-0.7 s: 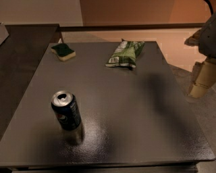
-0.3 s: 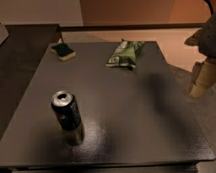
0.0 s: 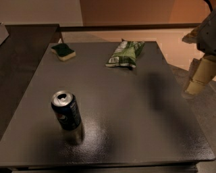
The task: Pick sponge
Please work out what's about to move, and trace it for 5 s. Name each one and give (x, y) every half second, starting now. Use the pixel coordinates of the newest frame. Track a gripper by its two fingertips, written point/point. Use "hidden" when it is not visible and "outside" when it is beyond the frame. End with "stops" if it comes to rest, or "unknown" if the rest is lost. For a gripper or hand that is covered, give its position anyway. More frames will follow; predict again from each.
robot gripper: (186, 96)/(184, 40) (170, 83)/(173, 29) (159, 72)/(165, 18) (146, 65)/(154, 12) (139, 64)/(148, 13) (134, 62)/(143, 12) (121, 56)/(129, 7) (107, 52)/(113, 8) (95, 52)/(103, 13) (84, 53)/(96, 19) (74, 52)/(92, 25)

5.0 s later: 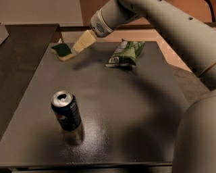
green and yellow sponge: (63, 52) (63, 52) (63, 52) (63, 52) (63, 52) (64, 52) (64, 52) (65, 50) (67, 46) (69, 41) (69, 32)
robot gripper: (74, 52)/(92, 25) (67, 51)/(85, 28) (63, 54)/(78, 31) (60, 58)/(70, 33) (58, 60)/(63, 34) (59, 59)/(64, 39) (61, 59)/(65, 43) (63, 57)/(67, 44) (66, 54)/(69, 41) (70, 49)/(73, 36) (72, 42)/(76, 28)

